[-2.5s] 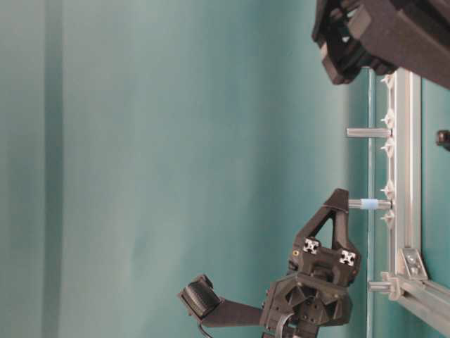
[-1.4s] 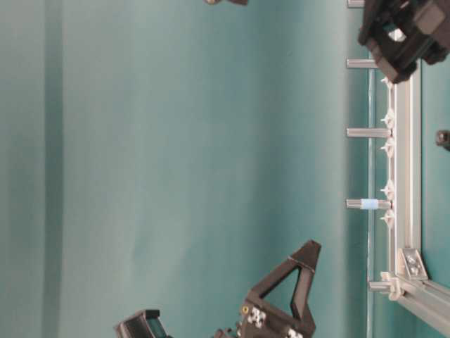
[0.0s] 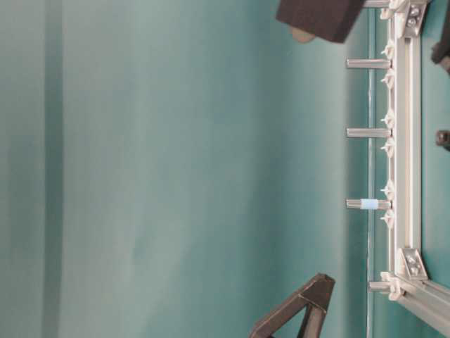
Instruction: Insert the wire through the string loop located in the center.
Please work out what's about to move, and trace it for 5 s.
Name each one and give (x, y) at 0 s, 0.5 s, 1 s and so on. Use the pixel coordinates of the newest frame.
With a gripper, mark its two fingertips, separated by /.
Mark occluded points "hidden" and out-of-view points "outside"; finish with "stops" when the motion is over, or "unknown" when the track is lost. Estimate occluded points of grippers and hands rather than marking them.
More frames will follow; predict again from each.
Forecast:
left gripper: (328, 277)/(325, 275) (331, 279)/(326, 275) (334, 281)/(328, 276) (337, 283)/(330, 277) (342, 286)/(333, 279) (345, 289)/(336, 281) (348, 291)/(338, 282) (351, 294)/(341, 284) (354, 296)/(344, 287) stops

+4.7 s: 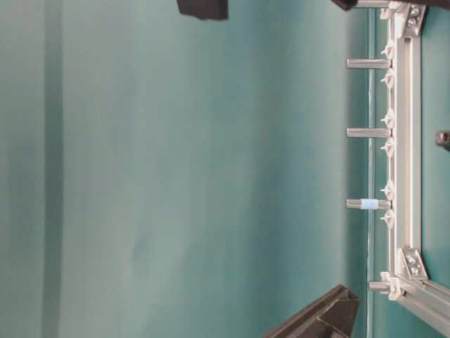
left gripper: (355, 297)/(345, 287) (358, 300)/(348, 290) (361, 302)/(350, 293) (361, 302)/(350, 292) (363, 292)/(352, 282) (388, 259)/(376, 248) (410, 253)/(401, 233) (432, 246)/(425, 218) (449, 241)/(445, 206) outside outside

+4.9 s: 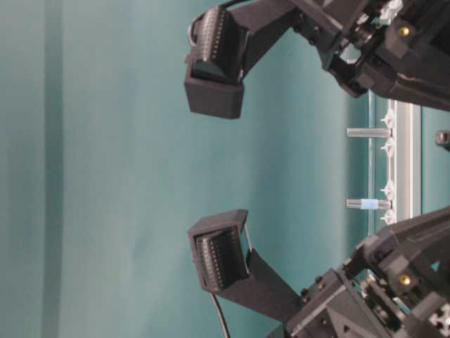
black zip-tie loop: (444, 139) (444, 139) (444, 139) (444, 139) (444, 139) (444, 139) (445, 141) (448, 146) stops
right gripper: outside outside outside outside outside (448, 108)/(449, 68) (440, 68)/(449, 27) (437, 61)/(449, 21) stops

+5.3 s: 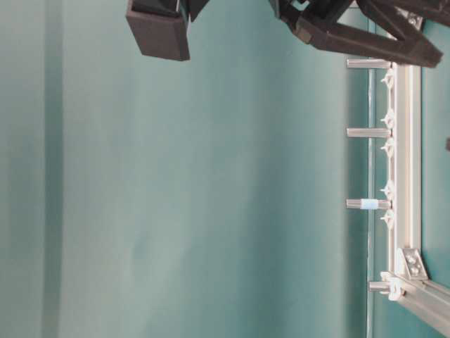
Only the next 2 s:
right gripper: (439, 61)/(449, 20) (423, 62)/(446, 25) (406, 64)/(442, 30) (368, 61)/(401, 28) outside

